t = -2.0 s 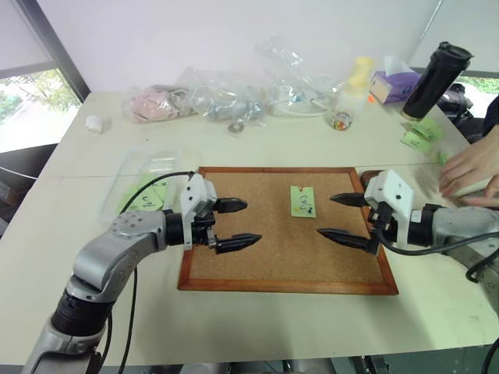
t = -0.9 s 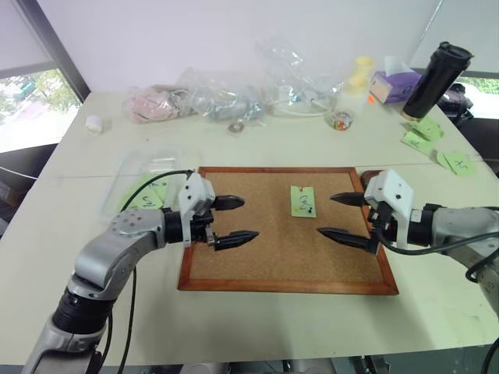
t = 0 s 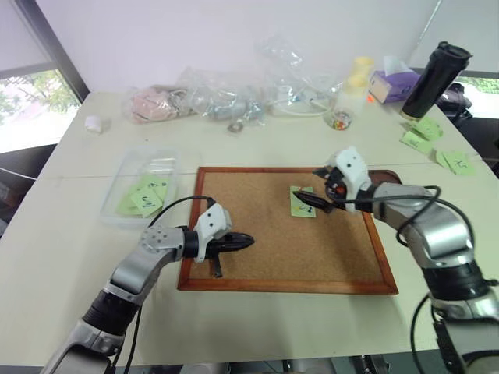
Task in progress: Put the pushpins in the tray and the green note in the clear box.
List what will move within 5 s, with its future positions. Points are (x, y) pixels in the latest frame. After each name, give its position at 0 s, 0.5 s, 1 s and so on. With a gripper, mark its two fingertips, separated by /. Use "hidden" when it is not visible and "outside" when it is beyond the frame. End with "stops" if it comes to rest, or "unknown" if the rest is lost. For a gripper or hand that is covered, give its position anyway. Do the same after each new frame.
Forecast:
red pushpin: (301, 189) (301, 189) (301, 189) (312, 163) hidden hidden (391, 183) hidden (391, 183) stops
right gripper: (313, 172)/(292, 192) (301, 185)/(296, 189) (299, 187)/(297, 189) (310, 160)/(310, 162) (388, 164)/(386, 165) (389, 170)/(380, 176) (387, 173)/(367, 185) (331, 189)/(310, 209) (318, 199)/(303, 215) (308, 206)/(301, 215) (307, 208)/(304, 211)

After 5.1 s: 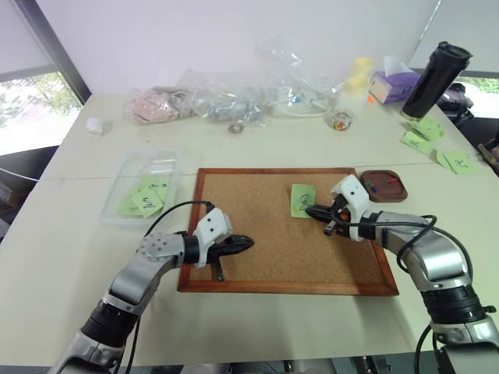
dark green pushpin: (309, 210) (363, 169) (376, 177) (378, 183) (369, 182) (368, 182) (368, 182) (368, 182) hidden hidden (368, 182)
yellow pushpin: (296, 210) (296, 210) (296, 210) (296, 210) (296, 210) (296, 210) (296, 210) (296, 210) hidden hidden (284, 217)
green paper note: (302, 200) (302, 201) (302, 201) (302, 201) (302, 201) (302, 201) (302, 201) (307, 194) (310, 188) (298, 197) (288, 204)
left gripper: (254, 241)/(254, 243) (254, 242)/(254, 244) (254, 242)/(254, 244) (253, 242)/(253, 244) (254, 242)/(254, 244) (254, 242)/(254, 244) (254, 242)/(254, 245) (253, 242)/(253, 245) (256, 230)/(259, 233) (261, 199)/(272, 204) (268, 178)/(284, 184)
right gripper: (306, 208)/(305, 210) (361, 166)/(359, 168) (377, 174)/(375, 176) (380, 181)/(377, 183) (361, 188)/(347, 196) (322, 200)/(307, 212) (300, 205)/(291, 215) (299, 200)/(298, 203) (301, 195)/(300, 197) (290, 206)/(289, 209) (280, 215)/(280, 218)

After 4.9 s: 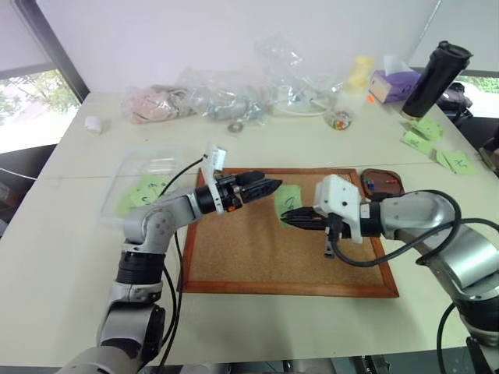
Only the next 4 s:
yellow pushpin: (285, 217) (283, 215) (287, 206) hidden hidden hidden (380, 191) hidden hidden
green paper note: (288, 205) (286, 203) (282, 207) (270, 206) (268, 208) (266, 209) (264, 210) (195, 189) (126, 168)
left gripper: (265, 175)/(282, 182) (278, 191)/(290, 194) (278, 195)/(279, 196) (264, 193)/(266, 195) (262, 196)/(264, 197) (261, 196)/(262, 198) (258, 197)/(260, 199) (188, 177)/(189, 179) (118, 157)/(119, 159)
right gripper: (281, 215)/(280, 219) (279, 213)/(278, 217) (284, 203)/(283, 207) (379, 162)/(377, 164) (391, 164)/(381, 169) (393, 157)/(372, 165) (384, 148)/(357, 162) (334, 169)/(317, 193) (284, 190)/(277, 224)

